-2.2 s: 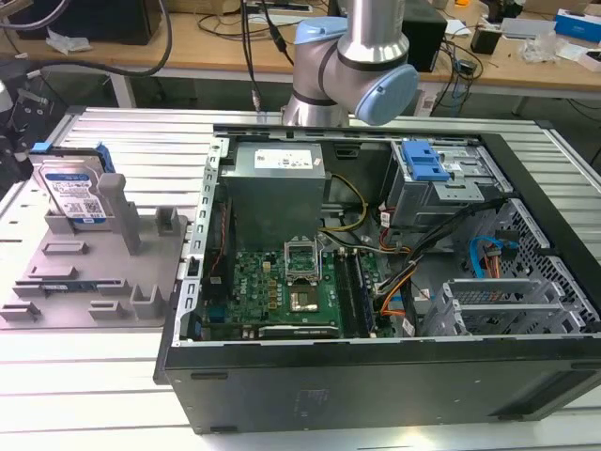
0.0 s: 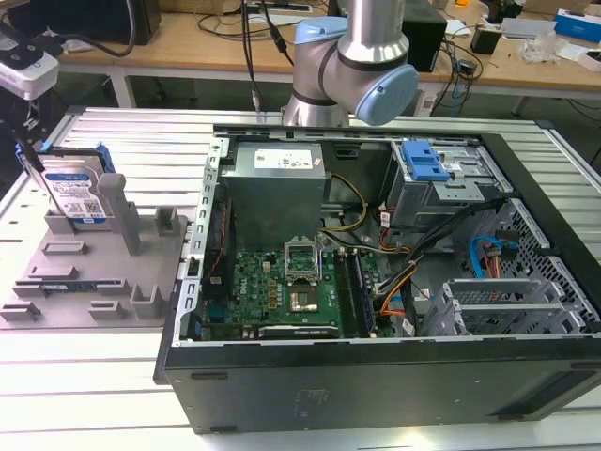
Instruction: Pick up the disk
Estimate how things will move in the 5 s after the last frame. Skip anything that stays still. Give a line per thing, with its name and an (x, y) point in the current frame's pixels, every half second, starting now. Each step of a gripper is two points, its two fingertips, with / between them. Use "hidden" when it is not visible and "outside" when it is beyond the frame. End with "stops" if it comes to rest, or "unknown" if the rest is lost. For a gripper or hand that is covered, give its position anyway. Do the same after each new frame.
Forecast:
gripper: (33, 168)/outside (32, 168)/outside (30, 168)/outside (28, 169)/(1, 189) (27, 170)/(3, 191) (26, 171)/(5, 192) (26, 171)/(6, 193) (26, 171)/(6, 192) (37, 155)/(18, 175) (41, 145)/(24, 164) (45, 136)/(29, 153)

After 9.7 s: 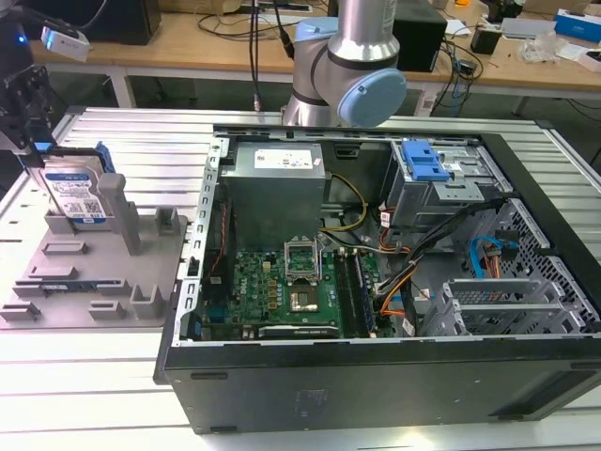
gripper: (44, 148)/(32, 164) (46, 150)/(34, 167) (46, 152)/(35, 169) (47, 154)/(36, 171) (48, 156)/(37, 173) (49, 158)/(38, 175) stops

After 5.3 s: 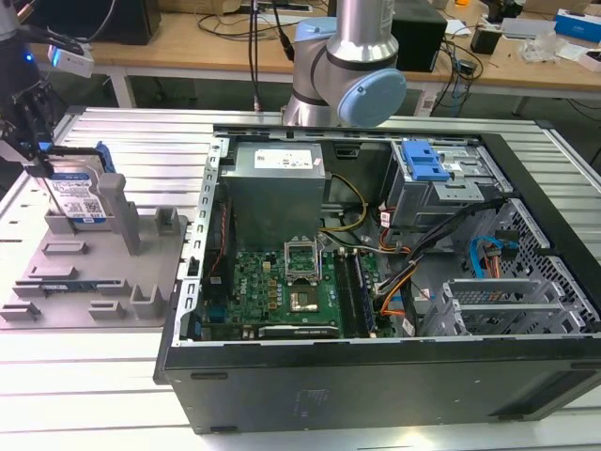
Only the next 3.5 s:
hard disk in blue caddy: (73, 186) (73, 186) (73, 185) (70, 180) (65, 169) (58, 154) (51, 140) (45, 125)
gripper: (49, 161)/(40, 175) (48, 162)/(40, 174) (48, 162)/(40, 174) (47, 159)/(38, 171) (37, 141)/(28, 153) (28, 124)/(18, 136) (19, 107)/(8, 118) (8, 88)/outside

